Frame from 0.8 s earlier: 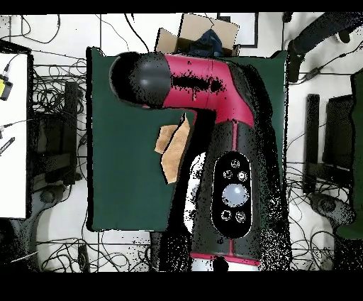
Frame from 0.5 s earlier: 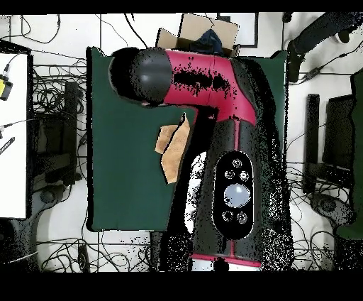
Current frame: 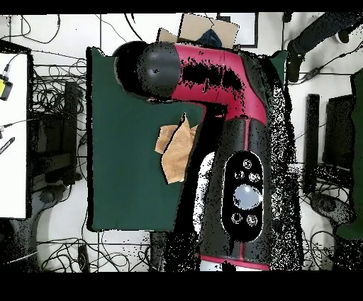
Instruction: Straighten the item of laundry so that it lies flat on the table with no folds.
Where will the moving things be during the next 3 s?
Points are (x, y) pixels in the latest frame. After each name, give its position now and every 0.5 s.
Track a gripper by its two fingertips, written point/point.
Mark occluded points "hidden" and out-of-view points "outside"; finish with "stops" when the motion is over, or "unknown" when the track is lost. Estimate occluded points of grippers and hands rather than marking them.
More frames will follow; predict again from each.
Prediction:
gripper: (166, 69)/(181, 69) (180, 69)/(196, 69) (201, 70)/(216, 71) (203, 71)/(217, 72) (199, 76)/(212, 77) (195, 79)/(208, 80) (178, 86)/(192, 86)

